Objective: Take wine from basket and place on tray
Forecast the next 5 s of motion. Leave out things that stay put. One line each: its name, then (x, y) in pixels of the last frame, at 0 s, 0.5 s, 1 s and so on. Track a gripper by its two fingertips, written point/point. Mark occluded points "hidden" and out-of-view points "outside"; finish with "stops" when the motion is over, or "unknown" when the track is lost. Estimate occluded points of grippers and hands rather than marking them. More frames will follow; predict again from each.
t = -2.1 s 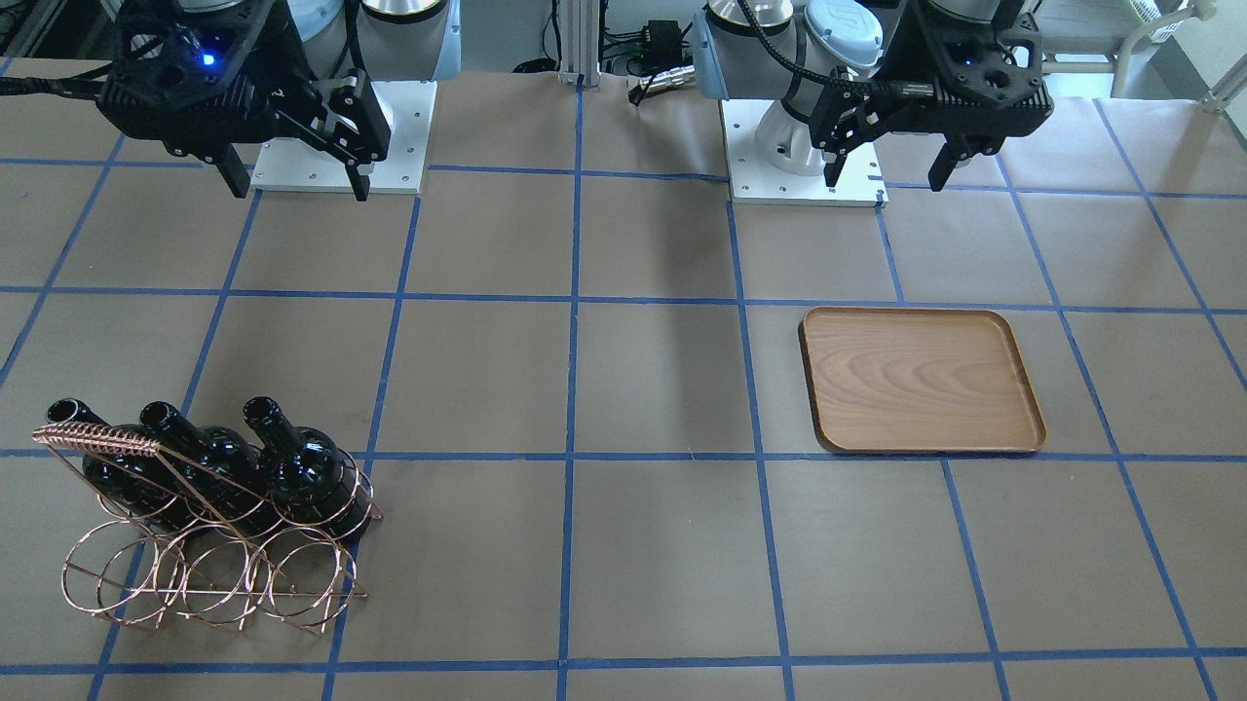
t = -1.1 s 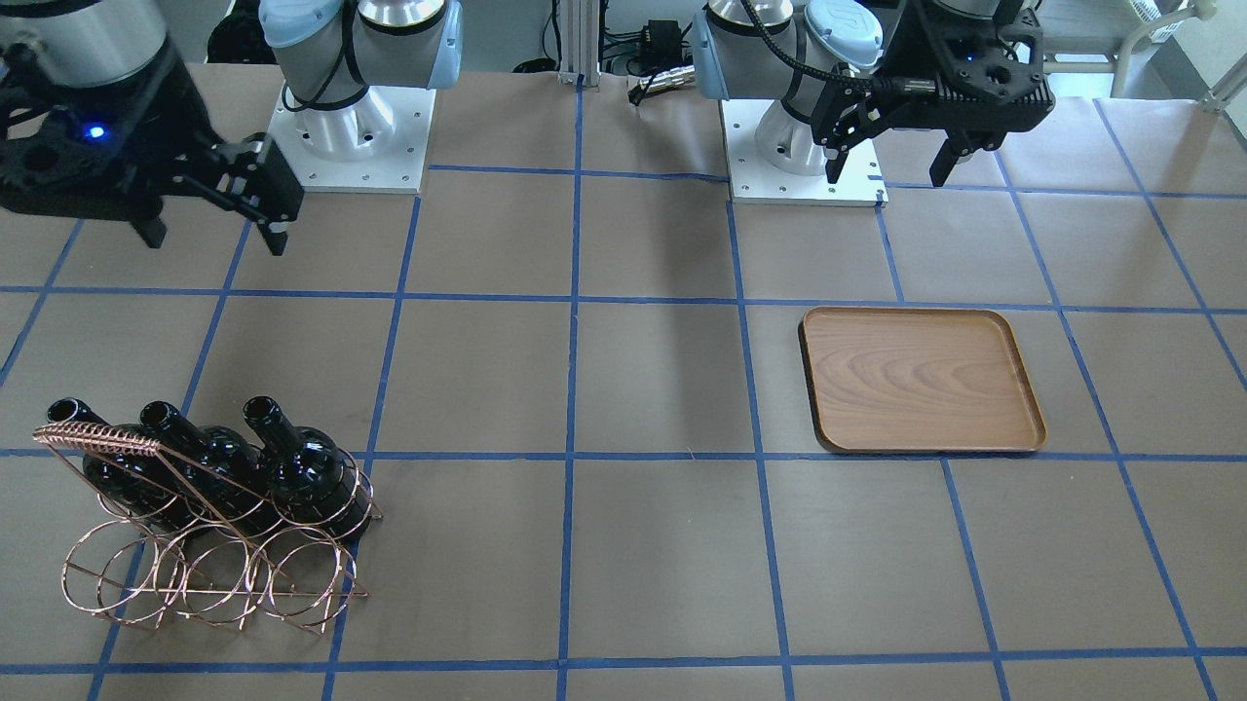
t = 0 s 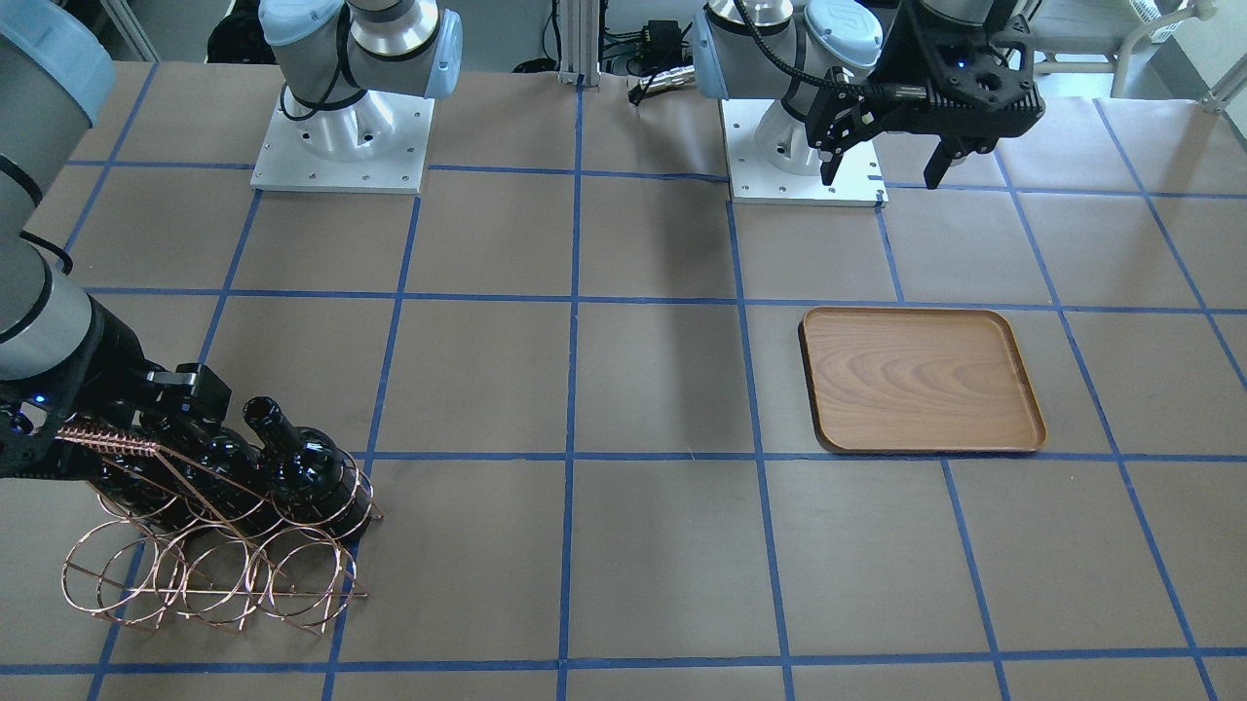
dark wine bottle: (220, 469) (220, 469) (202, 425) (182, 375) (281, 330) (441, 287) (579, 283) (664, 294) (709, 300) stops
robot's left gripper: (924, 184)/(830, 181) (925, 184)/(830, 182) (923, 187)/(829, 184) (939, 189)/(844, 188) (976, 191)/(882, 193) (1029, 196)/(934, 195) (1079, 200)/(985, 197) stops
robot's right gripper: (219, 425)/(132, 421) (223, 429)/(158, 427) (195, 427)/(158, 427) (151, 338)/(110, 337) (227, 225)/(189, 221) (444, 222)/(411, 216) (612, 219)/(583, 211) (711, 240)/(684, 230) (743, 245)/(716, 236) (750, 245)/(710, 232) (730, 236)/(650, 217)

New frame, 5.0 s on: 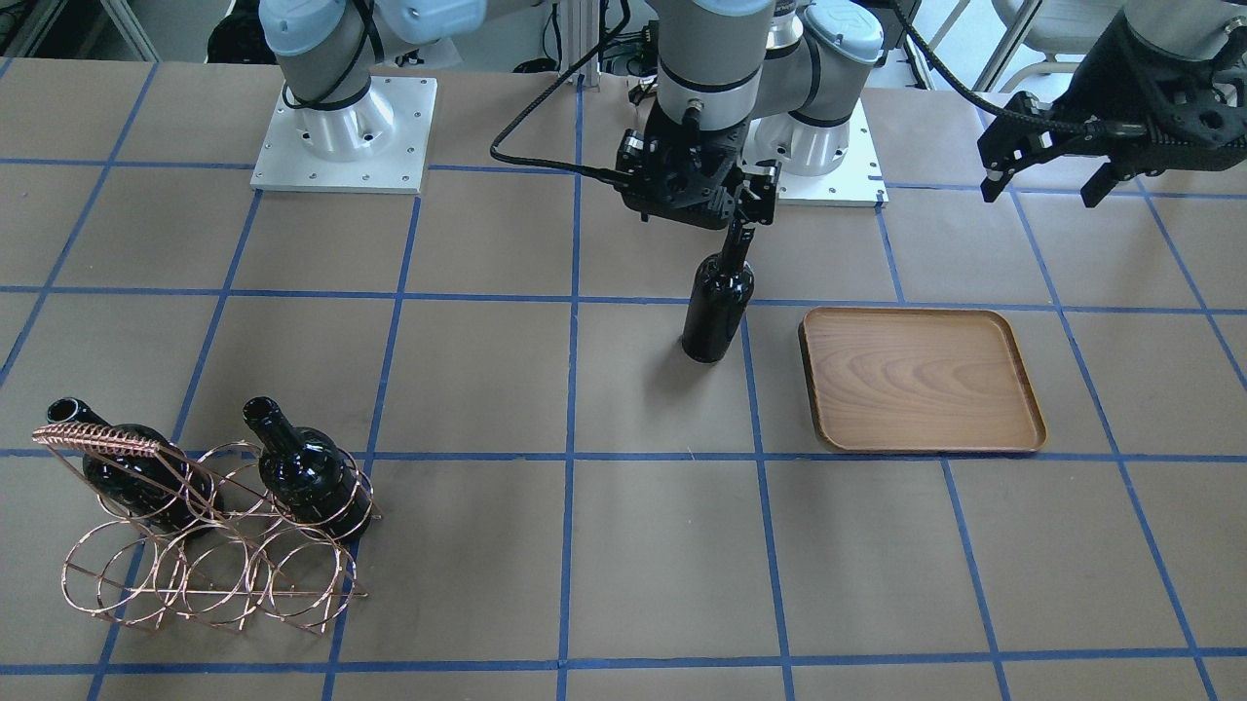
robot's left gripper: (1080, 200)/(988, 196) (988, 202)/(894, 195) (835, 197)/(749, 184) (807, 191)/(722, 176) (786, 194)/(704, 178) (779, 197)/(699, 179) (775, 217)/(698, 201) (766, 231)/(700, 217) (762, 238)/(703, 226) (752, 241)/(710, 232) (743, 241)/(719, 236)
robot's right gripper: (728, 236)/(648, 217) (578, 207)/(483, 201) (448, 199)/(345, 199) (402, 200)/(297, 198) (379, 210)/(272, 208) stops

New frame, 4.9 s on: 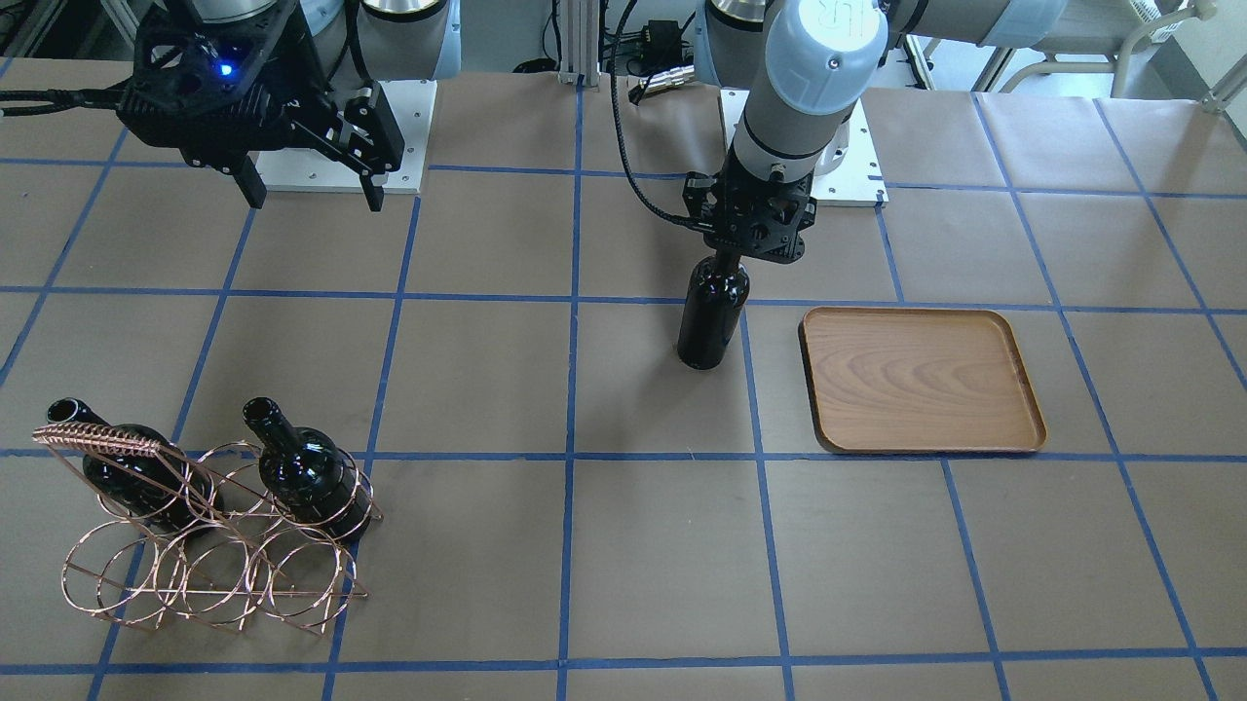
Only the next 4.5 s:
dark wine bottle: (713, 306) (756, 314) (815, 321) (905, 326) (945, 333) (957, 340) stops
robot's left gripper: (743, 241)/(719, 236) (760, 240)/(735, 236) (858, 252)/(832, 248) (962, 258)/(936, 252) (1011, 261)/(986, 254) (1016, 277)/(992, 271) (1018, 285)/(992, 278) (1042, 276)/(979, 260) (1022, 242)/(950, 236) (947, 223)/(860, 225)

